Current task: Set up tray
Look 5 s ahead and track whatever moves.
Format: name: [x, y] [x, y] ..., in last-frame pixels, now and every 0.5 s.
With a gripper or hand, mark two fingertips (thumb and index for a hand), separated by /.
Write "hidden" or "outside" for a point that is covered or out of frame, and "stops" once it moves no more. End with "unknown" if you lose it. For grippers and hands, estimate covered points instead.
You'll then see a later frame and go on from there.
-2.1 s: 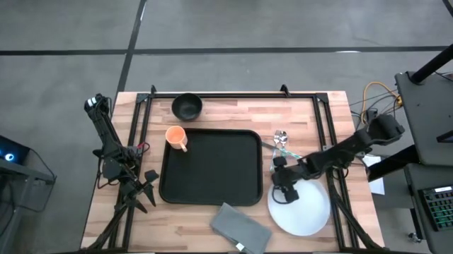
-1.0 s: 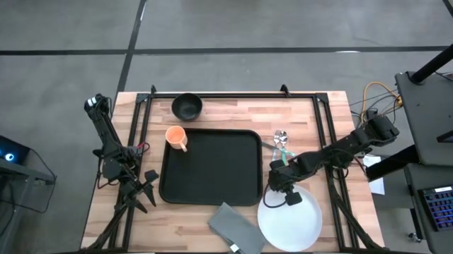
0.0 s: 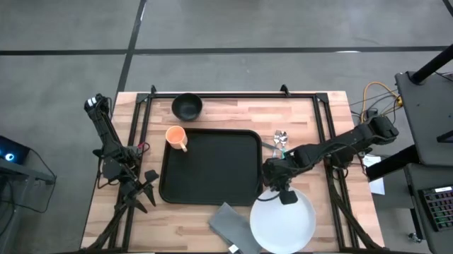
white plate: [282, 221] [260, 214] [233, 199] [205, 183] [199, 179] [192, 174] stops
robot's right gripper: [272, 191]/[272, 191] [260, 184]/[260, 184] [249, 176]/[249, 176] [224, 164]/[224, 164] [211, 160]/[211, 160] [214, 158]/[214, 158] [213, 158]/[213, 158] [211, 159]/[214, 157] [209, 157]/[212, 155] [217, 155]/[220, 153] [211, 154]/[214, 152]

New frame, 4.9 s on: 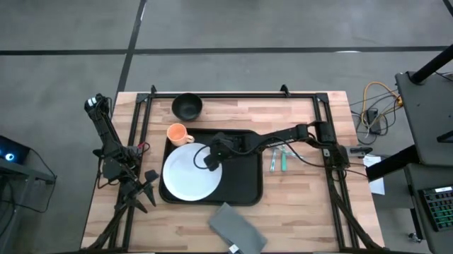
robot's left gripper: [154, 207]/[148, 212] [154, 207]/[148, 212] [154, 207]/[148, 212] [155, 206]/[149, 212] [168, 160]/[168, 169] [169, 154]/[171, 162] [169, 137]/[172, 145] [170, 117]/[175, 123] [185, 110]/[189, 116] [192, 106]/[195, 112] [194, 108]/[198, 113]
robot's right gripper: [213, 155]/[215, 153] [208, 155]/[210, 152] [202, 168]/[202, 165] [225, 164]/[225, 161] [247, 167]/[246, 164] [277, 184]/[274, 180] [287, 183]/[285, 181] [286, 180]/[283, 176] stops

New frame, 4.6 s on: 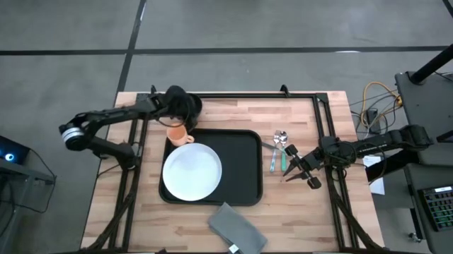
black bowl: [187, 107] [186, 107] [187, 106] [192, 105] [202, 112] [199, 134] [197, 156] [193, 162] [190, 164] [189, 166] [190, 168]
robot's left gripper: [192, 106]/[196, 112] [195, 109]/[198, 114] [195, 112]/[195, 112] [196, 110]/[196, 110] [207, 126]/[207, 126] [207, 162]/[207, 162] [196, 176]/[196, 176] [190, 178]/[190, 178] [190, 182]/[190, 182] [189, 182]/[189, 183] [187, 186]/[187, 186]

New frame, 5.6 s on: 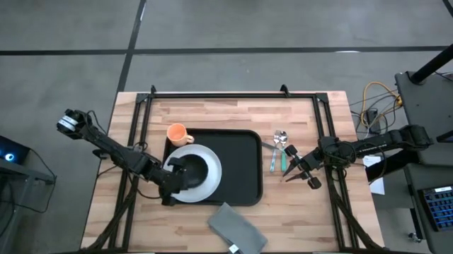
robot's left gripper: [189, 186]/[188, 188] [187, 183]/[186, 188] [191, 183]/[190, 189] [194, 183]/[192, 189] [180, 175]/[177, 180] [163, 176]/[159, 181] [164, 179]/[160, 185] [166, 184]/[162, 188] [167, 184]/[164, 189] stops

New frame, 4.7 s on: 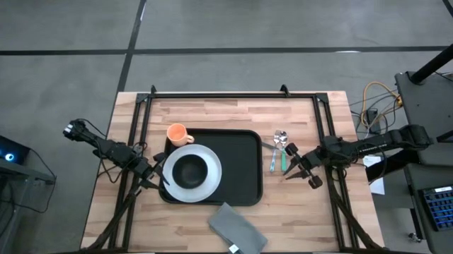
human hand: outside outside outside outside outside outside outside outside outside [35, 159]/[50, 164] [49, 103]/[62, 107]
robot's right gripper: [285, 178]/[283, 175] [274, 165]/[273, 163] [262, 168]/[261, 166] [247, 185]/[246, 180] [239, 199]/[236, 192] [230, 208]/[228, 201] [226, 209]/[225, 202] [225, 209]/[224, 202] [226, 208]/[224, 203] stops

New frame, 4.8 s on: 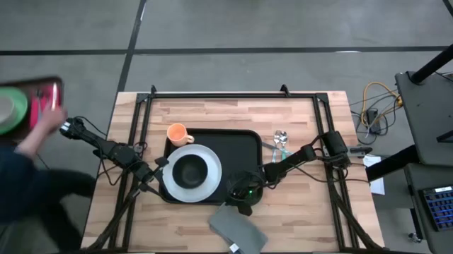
gray folded napkin: [238, 230] [239, 224] [240, 218] [241, 206] [242, 194] [243, 185] [244, 178] [244, 172] stops
robot's right gripper: [225, 205]/[225, 205] [225, 205]/[225, 205] [234, 193]/[234, 193] [241, 177]/[241, 177] [243, 165]/[243, 165] [246, 158]/[246, 158] [251, 151]/[251, 151] [254, 148]/[254, 148] [253, 149]/[253, 149] [252, 150]/[254, 147] [257, 146]/[262, 140]

